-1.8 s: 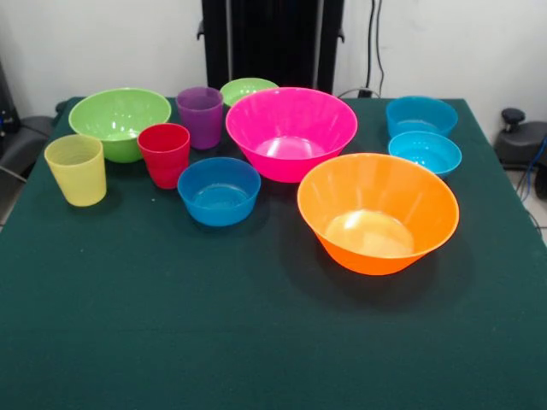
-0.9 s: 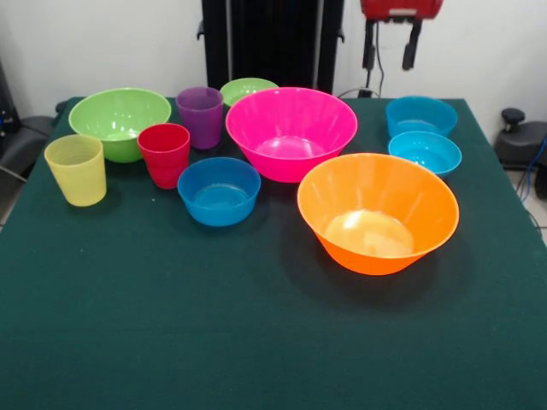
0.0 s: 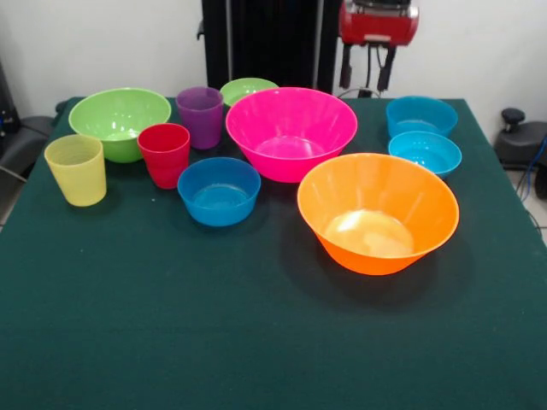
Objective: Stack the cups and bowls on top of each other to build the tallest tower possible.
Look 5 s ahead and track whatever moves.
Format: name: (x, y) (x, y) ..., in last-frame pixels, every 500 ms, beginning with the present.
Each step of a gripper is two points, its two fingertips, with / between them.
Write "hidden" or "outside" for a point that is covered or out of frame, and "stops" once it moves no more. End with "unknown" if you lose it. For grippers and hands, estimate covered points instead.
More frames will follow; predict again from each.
gripper: (381, 86)/(353, 84) (376, 29)/(345, 27) (276, 26)/(246, 20) (218, 48)/(190, 42) (209, 81)/(182, 78) (209, 92)/(183, 91) (198, 94)/(171, 93) (189, 97)/(162, 96) (199, 117)/(173, 117) (206, 123)/(181, 125) (204, 123)/(179, 124)

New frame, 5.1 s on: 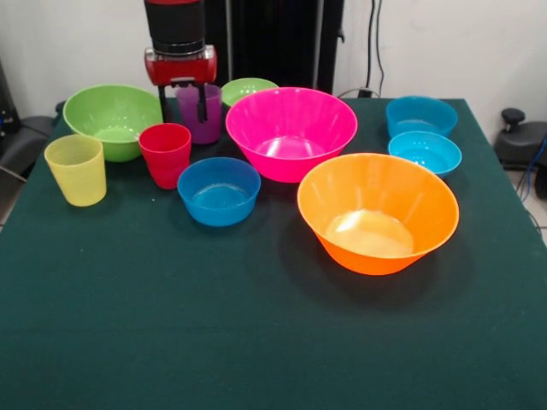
gripper: (204, 123)/(179, 124) (187, 119)/(162, 120) (155, 105)/(128, 103) (166, 109)/(139, 109) (198, 119)/(172, 121) (198, 120)/(172, 121) (180, 116)/(154, 116) (172, 113)/(146, 113) (174, 121)/(149, 121) (176, 125)/(152, 126) (169, 123)/(145, 123)

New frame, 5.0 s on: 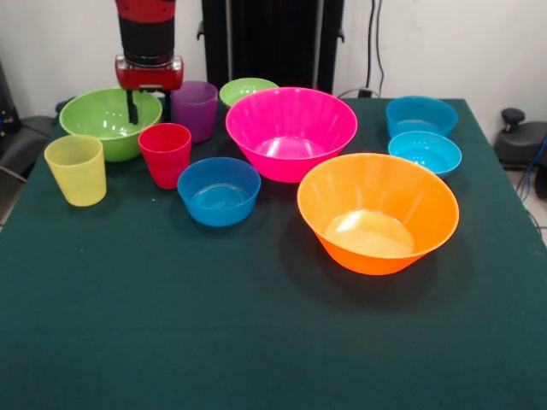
large green bowl: (111, 123) (101, 126) (83, 128) (80, 128) (64, 93) (64, 54) (93, 35) (161, 29) (242, 50) (251, 86) (217, 97)
purple cup: (196, 111) (187, 107) (185, 107) (185, 106) (192, 107) stops
gripper: (168, 124)/(144, 124) (154, 132)/(130, 132) (136, 140)/(130, 140) (132, 139)/(128, 139) (113, 113)/(113, 113) (108, 63)/(108, 63) (147, 42)/(147, 42) (215, 27)/(215, 27) (300, 46)/(300, 46) (305, 88)/(305, 88) (268, 102)/(268, 102)

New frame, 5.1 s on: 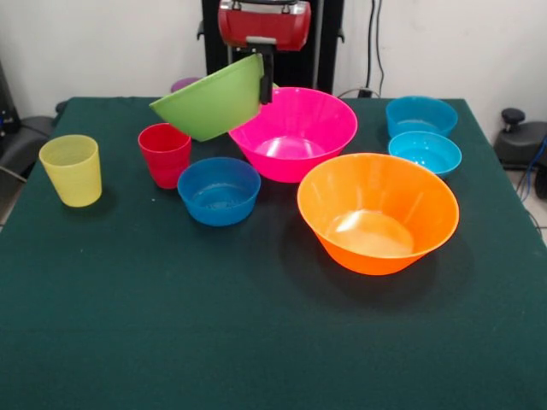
large green bowl: (210, 99) (208, 114) (208, 130) (201, 137) (194, 145) (186, 154) (183, 165) (186, 167) (187, 159) (185, 150) (185, 148)
red cup: (165, 155) (165, 155) (163, 154) (156, 152) (150, 150) (145, 149) (147, 147) (146, 145) (147, 140) (144, 136) (143, 135)
translucent blue bowl: (219, 191) (219, 191) (219, 191) (219, 191) (217, 190) (214, 187) (201, 183) (199, 182) (200, 179) (195, 174) (192, 172)
gripper: (263, 104)/(263, 104) (260, 119)/(260, 119) (260, 137)/(260, 137) (251, 143)/(251, 143) (247, 150)/(247, 150) (240, 160)/(240, 160) (237, 173)/(237, 173) (238, 175)/(238, 175) (242, 169)/(242, 169) (235, 159)/(235, 159) (234, 159)/(234, 159)

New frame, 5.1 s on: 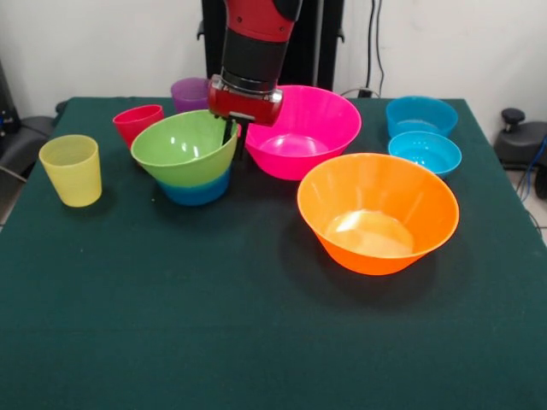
large pink bowl: (296, 131) (297, 131) (299, 130) (308, 126) stops
gripper: (235, 161)/(235, 161) (237, 167)/(237, 167) (241, 168)/(233, 167) (242, 175)/(217, 169) (240, 176)/(215, 170) (248, 169)/(223, 165) (265, 158)/(239, 155) (273, 151)/(246, 148) (270, 137)/(242, 134) (253, 115)/(225, 111) (257, 81)/(227, 76)

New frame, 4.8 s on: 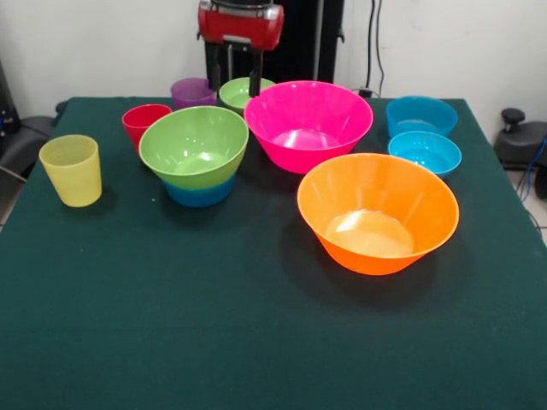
gripper: (253, 95)/(224, 91) (275, 74)/(244, 70) (323, 81)/(292, 78) (335, 95)/(306, 93) (330, 103)/(301, 101) (321, 116)/(293, 113) (324, 137)/(296, 134) (324, 144)/(295, 141) (327, 145)/(298, 142) (331, 145)/(301, 142) (328, 156)/(298, 152)

